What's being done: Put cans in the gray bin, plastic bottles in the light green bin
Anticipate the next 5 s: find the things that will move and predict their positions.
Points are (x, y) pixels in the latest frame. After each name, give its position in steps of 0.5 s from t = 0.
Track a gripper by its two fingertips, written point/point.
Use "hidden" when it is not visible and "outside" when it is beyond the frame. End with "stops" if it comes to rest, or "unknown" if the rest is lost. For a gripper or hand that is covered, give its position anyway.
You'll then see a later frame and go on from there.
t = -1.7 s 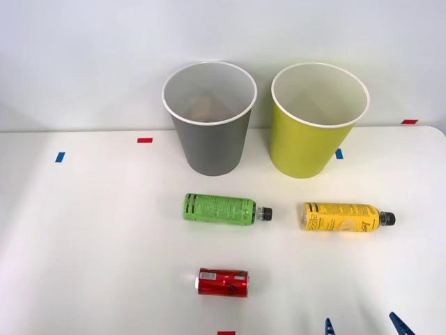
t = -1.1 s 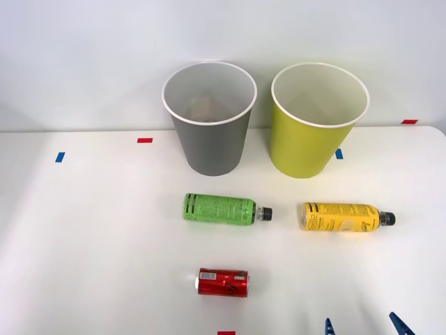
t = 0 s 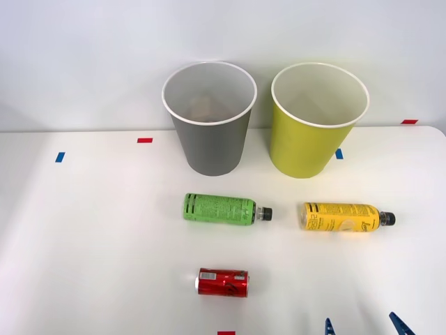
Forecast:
robot's right gripper: (331, 323)/(390, 317) (331, 323)/(390, 317) (331, 323)/(390, 317) (333, 320)/(392, 316) (341, 298)/(398, 289) (336, 265)/(386, 247) (331, 244)/(376, 226) (323, 232)/(365, 215) (322, 235)/(356, 200) (339, 252)/(352, 203) (346, 258)/(349, 210)

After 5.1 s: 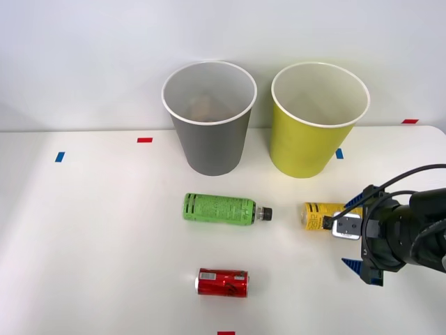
yellow plastic bottle: (346, 217) (346, 217) (346, 217) (346, 217) (346, 217) (345, 217) (339, 211) (326, 186) (313, 161) (306, 130) (314, 87)
robot's right gripper: (345, 258)/(348, 210) (330, 250)/(334, 205) (316, 245)/(321, 201) (311, 240)/(316, 198) (315, 238)/(319, 197) (316, 224)/(318, 210) (303, 215)/(304, 210) (287, 193)/(289, 189) (284, 152)/(287, 148) (296, 99)/(300, 97) (313, 32)/(317, 31)

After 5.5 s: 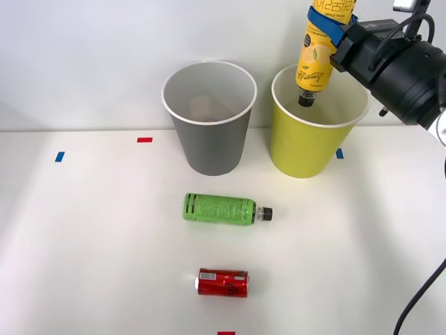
yellow plastic bottle: (322, 40) (318, 36) (315, 61) (314, 119) (321, 129) (319, 132) stops
robot's right gripper: (320, 9)/(321, 9) (318, 9)/(319, 9) (303, 4)/(337, 6) (314, 33)/(356, 28) (344, 89)/(390, 82) (378, 142)/(427, 146) (387, 189)/(443, 197) (381, 230)/(441, 235) (377, 248)/(440, 256) (380, 254)/(444, 262) (373, 271)/(429, 279)

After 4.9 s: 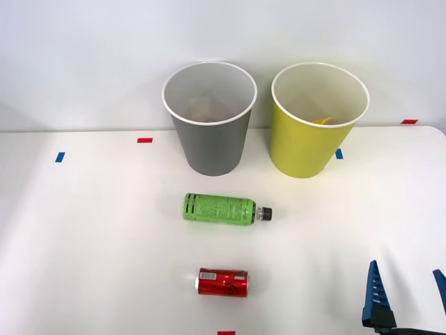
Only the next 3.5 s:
robot's right gripper: (377, 264)/(435, 273) (359, 290)/(415, 294) (339, 317)/(394, 310) (332, 333)/(386, 328) stops

